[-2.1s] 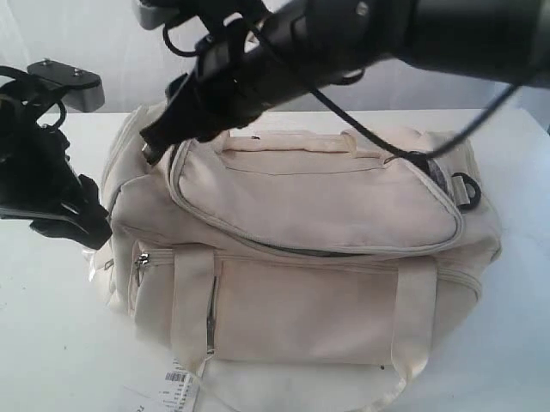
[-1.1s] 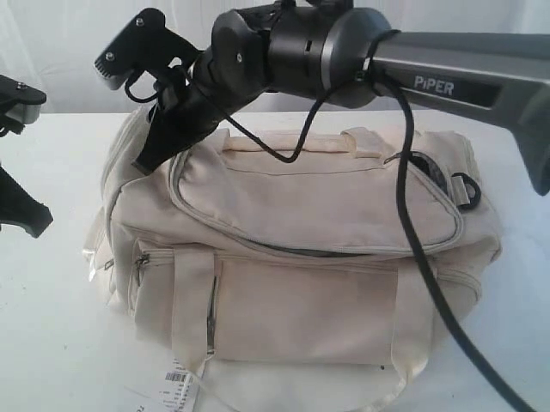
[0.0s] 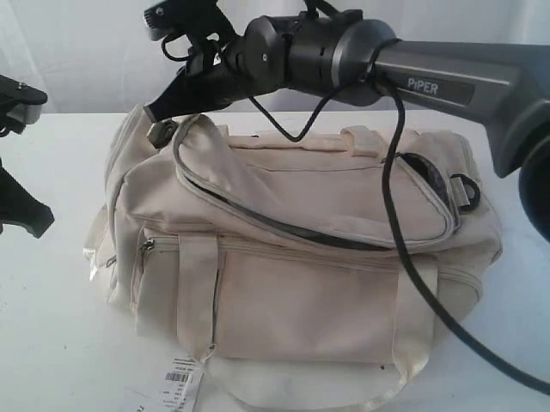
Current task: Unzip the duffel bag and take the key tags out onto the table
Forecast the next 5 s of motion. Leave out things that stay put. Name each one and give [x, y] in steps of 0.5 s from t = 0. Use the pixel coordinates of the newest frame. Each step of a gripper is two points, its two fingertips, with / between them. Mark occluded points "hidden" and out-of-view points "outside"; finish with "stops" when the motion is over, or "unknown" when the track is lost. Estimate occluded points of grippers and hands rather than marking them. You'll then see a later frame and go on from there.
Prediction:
robot's left gripper: outside outside outside/[3, 240] outside/[4, 240] [7, 241]/[12, 242] [12, 240]/[16, 241] [12, 240]/[16, 241] [13, 240]/[18, 241] [21, 240]/[25, 241] [27, 240]/[31, 241] [27, 239]/[31, 240]
robot's right gripper: [182, 94]/[183, 94] [176, 98]/[178, 98] [167, 84]/[208, 64] [182, 167]/[208, 150] [245, 219]/[261, 184] [247, 242]/[259, 206] [253, 231]/[263, 202] [259, 218]/[268, 191] [276, 119]/[277, 117] [262, 73]/[263, 71] [288, 56]/[308, 39]

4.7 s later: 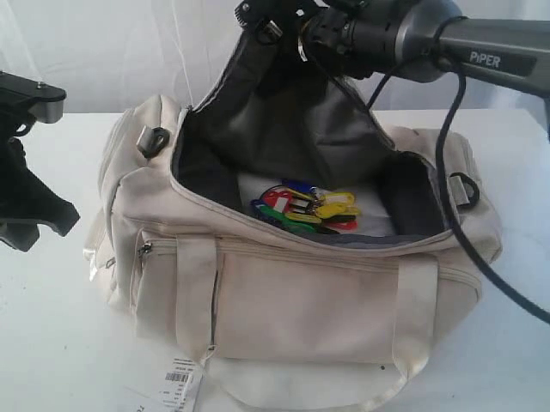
robot's right gripper: [287, 60]/[288, 59] [284, 61]/[324, 29] [268, 50]/[296, 43] [365, 118]/[365, 118] [306, 85]/[306, 85] [254, 128]/[254, 128] [281, 153]/[281, 153] [269, 191]/[273, 188] [265, 232]/[306, 196] [270, 240]/[303, 216] [283, 199]/[286, 197]

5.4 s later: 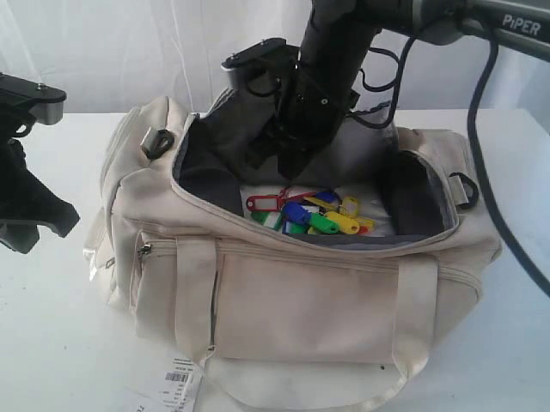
bunch of colourful key tags: [309, 213] [309, 213] [308, 215] [297, 196] [299, 162] [348, 153] [468, 227] [537, 329] [513, 355] [515, 345] [500, 344]
robot's right gripper: [283, 177]/[283, 177] [255, 227]/[285, 200] [270, 227]/[282, 221] [267, 172]/[279, 166] [281, 129]/[294, 121] [327, 99]/[343, 91] [465, 157]/[485, 145] outside [514, 273]/[530, 260] [462, 318]/[476, 307] [434, 326]/[454, 314]

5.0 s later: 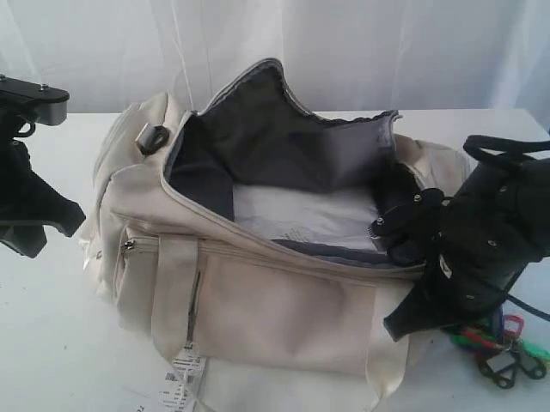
robot's left gripper: [34, 246]/[39, 247] [34, 246]/[39, 247] [35, 246]/[39, 247] [61, 210]/[65, 211] [77, 184]/[81, 185] [76, 183]/[80, 183] outside outside outside outside outside
robot's right gripper: [434, 326]/[454, 314] [446, 308]/[479, 290] [469, 267]/[484, 260] [474, 195]/[474, 195] [498, 167]/[498, 167] stops

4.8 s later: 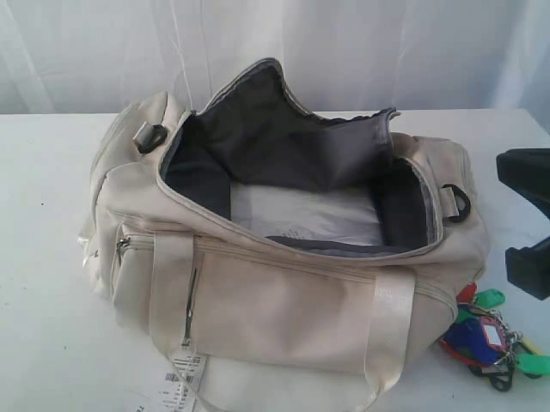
robot's right gripper: [501, 167]/[501, 167] [501, 167]/[501, 167] [501, 167]/[501, 167] [501, 167]/[501, 167] [501, 167]/[501, 167] [501, 167]/[501, 167] [501, 167]/[501, 167] [501, 167]/[501, 167] [501, 167]/[501, 167] outside outside

